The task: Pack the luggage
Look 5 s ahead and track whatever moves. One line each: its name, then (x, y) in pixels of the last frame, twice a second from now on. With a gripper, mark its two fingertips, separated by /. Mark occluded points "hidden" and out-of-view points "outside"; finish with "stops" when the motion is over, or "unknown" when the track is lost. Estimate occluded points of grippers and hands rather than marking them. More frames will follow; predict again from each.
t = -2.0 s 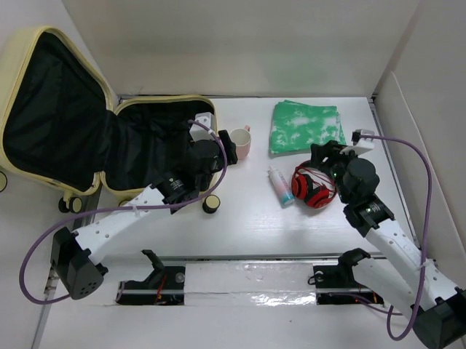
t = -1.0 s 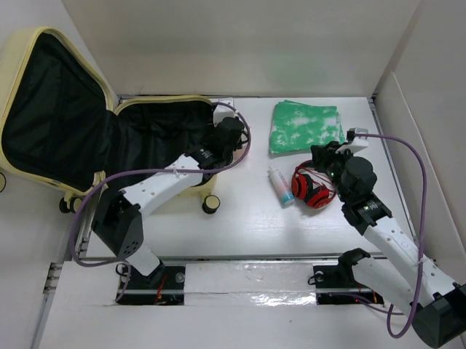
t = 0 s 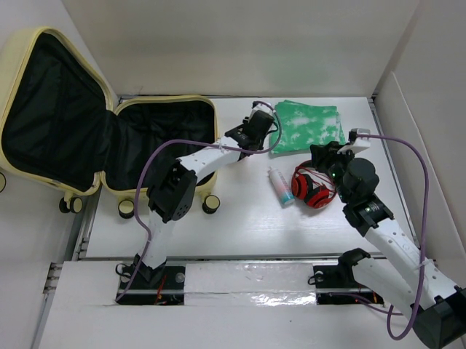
pink mug: (240, 142) (240, 142) (214, 126) (186, 124) hidden hidden (196, 164) stops
pink and blue bottle: (281, 186) (281, 186) (281, 186) (281, 186) (281, 186) (281, 186) (281, 186) (281, 186) (280, 187) (263, 172) (205, 129)
robot's left gripper: (249, 140)/(256, 141) (249, 140)/(251, 140) (201, 98)/(204, 97) (192, 125)/(194, 125) (199, 138)/(201, 137) (190, 160)/(202, 155) (224, 146)/(227, 145) (260, 169)/(276, 170) (269, 176)/(286, 177) (263, 170)/(275, 171) (167, 96)/(179, 91)
robot's right gripper: (313, 144)/(319, 144) (313, 144)/(319, 144) (313, 143)/(319, 144) (312, 143)/(319, 144) (311, 143)/(318, 144) (311, 143)/(318, 144) (315, 143)/(315, 143) (323, 143)/(326, 144) (316, 143)/(326, 145) stops

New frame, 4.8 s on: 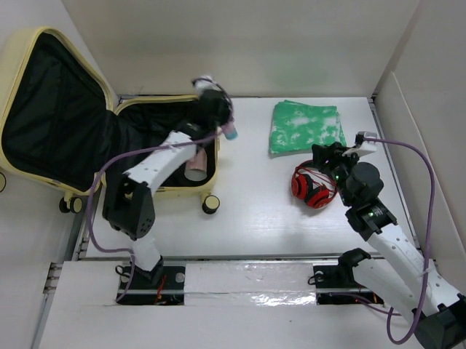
pink and blue bottle: (224, 122) (176, 138) (163, 146) (165, 148) stops
red and black headphones: (314, 185) (314, 185) (314, 185) (314, 185) (314, 185) (315, 185) (315, 187) (254, 154) (162, 120) (147, 140) (146, 144)
robot's left gripper: (215, 115)/(227, 112) (148, 120)/(159, 115) (156, 140)/(168, 137) (203, 112)/(214, 111) (282, 160)/(302, 168) (296, 161)/(316, 169) (301, 171)/(304, 173) (279, 146)/(283, 147) (139, 129)/(142, 127) (125, 154)/(128, 151) (124, 146)/(138, 134)
robot's right gripper: (315, 143)/(325, 145) (314, 143)/(324, 145) (314, 143)/(324, 145) (323, 145)/(323, 145) (344, 147)/(344, 147) (339, 145)/(350, 150) (337, 145)/(349, 150) (337, 146)/(348, 151) (332, 147)/(343, 151) (328, 147)/(339, 150) (323, 148)/(333, 151)

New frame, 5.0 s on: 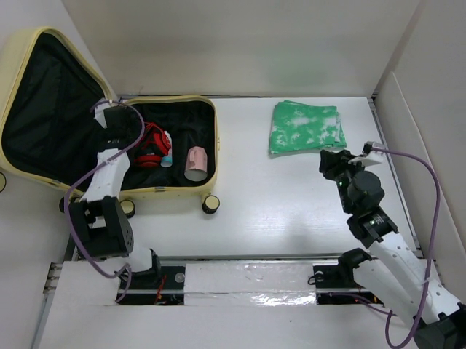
green tie-dye cloth: (306, 127) (306, 127) (305, 129) (303, 139) (301, 148) (300, 153) (299, 152) (298, 151) (292, 147) (236, 122) (191, 127)
robot's left gripper: (126, 141)/(139, 130) (201, 119)/(203, 119) (218, 160)/(221, 160) (220, 158)/(228, 158) (249, 164)/(252, 164) (258, 170)/(276, 168) (269, 171)/(286, 166) (274, 163)/(278, 162) (264, 152)/(266, 151) (228, 90)/(231, 90) (151, 124)/(154, 123)
robot's right gripper: (324, 149)/(331, 151) (299, 149)/(304, 149) (270, 137)/(280, 137) (280, 150)/(281, 150) (277, 180)/(295, 180) (312, 164)/(322, 166) (308, 169)/(322, 169) (308, 169)/(321, 167) (306, 164)/(319, 161) (302, 157)/(314, 155) (303, 160)/(316, 158)

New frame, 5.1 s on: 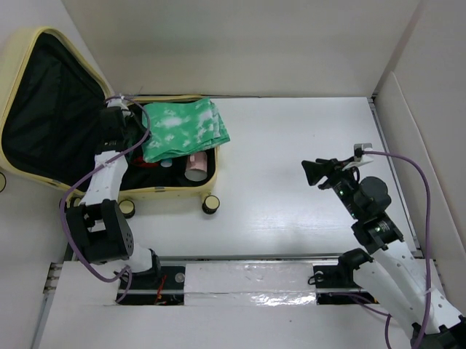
green tie-dye cloth: (183, 129) (170, 137) (173, 137) (173, 137) (172, 137) (170, 135) (170, 135) (170, 135) (170, 135) (170, 134) (176, 131)
pale yellow suitcase: (103, 125) (103, 125) (103, 125) (103, 125) (103, 125) (103, 125) (103, 125) (103, 125) (103, 125) (104, 125) (114, 121)
robot's left gripper: (147, 133)/(149, 132) (130, 145)/(137, 139) (117, 132)/(126, 125) (213, 130)/(217, 129) (207, 142)/(209, 142) (200, 143)/(207, 142) (118, 137)/(124, 131) (90, 187)/(103, 171) (56, 193)/(70, 170) (47, 185)/(51, 177) (73, 170)/(76, 167)
robot's right gripper: (303, 160)/(316, 159) (302, 161)/(315, 159) (300, 163)/(311, 161) (303, 163)/(303, 163) (303, 163)/(304, 163) (302, 163)/(304, 163) (302, 164)/(302, 164) (300, 166)/(300, 166) (298, 166)/(299, 166) (289, 171)/(289, 171) (286, 172)/(287, 171)

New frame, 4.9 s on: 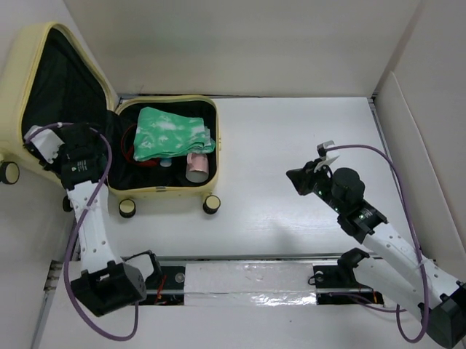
pink mug: (197, 166) (223, 146) (237, 135) (237, 136) (238, 136) (238, 138) (229, 147) (218, 156) (204, 163) (199, 167) (198, 167)
pink and blue bottle: (166, 150) hidden hidden (201, 129) (202, 129) (201, 131) (193, 137) (182, 144) (171, 151) (167, 154) (166, 154)
red and black headphones: (146, 145) (168, 132) (180, 126) (180, 126) (180, 126) (180, 128) (172, 134) (161, 141) (149, 148) (144, 150) (143, 151)
green tie-dye cloth: (171, 134) (195, 119) (208, 111) (208, 111) (209, 112) (208, 114) (200, 121) (188, 129) (177, 136) (172, 139) (172, 139)
pale yellow suitcase: (105, 123) (150, 114) (159, 113) (140, 120) (139, 125) (137, 129) (128, 130) (118, 130) (108, 132) (104, 134) (103, 135)
robot's left gripper: (62, 175)/(65, 172) (154, 156)/(159, 155) (200, 161)/(203, 161) (117, 174)/(132, 160) (137, 167)/(151, 157) (108, 182)/(122, 168) (100, 163)/(112, 149) (102, 170)/(112, 159) (75, 206)/(88, 183) (82, 208)/(92, 188) (122, 204)/(131, 189)
robot's right gripper: (286, 171)/(287, 171) (286, 172)/(286, 172) (275, 166)/(286, 165) (258, 131)/(276, 130) (254, 138)/(258, 138) (258, 138)/(260, 138) (248, 148)/(251, 147) (230, 162)/(234, 161) (213, 174)/(220, 170) (209, 177)/(217, 173) (208, 178)/(217, 174)

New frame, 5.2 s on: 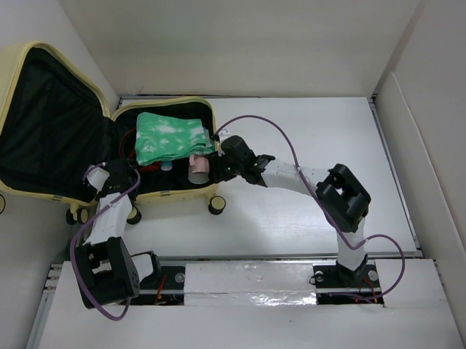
pink mug: (198, 167) (195, 151) (195, 146) (196, 148) (196, 148) (196, 149) (196, 152) (191, 155) hidden hidden hidden
pink and blue bottle: (166, 154) (165, 137) (165, 132) (166, 134) (166, 134) (166, 135) (166, 137) (163, 138) hidden hidden hidden
red and black headphones: (143, 151) (145, 132) (145, 127) (146, 129) (146, 129) (146, 129) (146, 131) (144, 133) hidden hidden hidden
green tie-dye cloth: (172, 139) (170, 121) (171, 116) (172, 118) (172, 118) (172, 119) (173, 121) (171, 122) hidden hidden hidden
pale yellow suitcase: (103, 135) (103, 112) (103, 105) (104, 107) (104, 108) (104, 108) (113, 110) (136, 117) (151, 128) (154, 131) (154, 131)
robot's left gripper: (122, 203)/(130, 189) (120, 179)/(127, 167) (127, 167)/(136, 153) (69, 189)/(79, 165) (52, 170)/(62, 149) (54, 159)/(56, 156) (81, 149)/(83, 146) (144, 155)/(146, 153) (193, 170)/(203, 168) (155, 128)/(176, 120) (120, 129)/(137, 112)
robot's right gripper: (208, 177)/(217, 174) (204, 160)/(212, 159) (205, 153)/(213, 152) (206, 156)/(214, 154) (206, 156)/(214, 154) (206, 156)/(214, 155) (208, 159)/(215, 157) (203, 164)/(210, 162) (203, 167)/(209, 166) (229, 178)/(231, 177) (200, 199)/(216, 190)

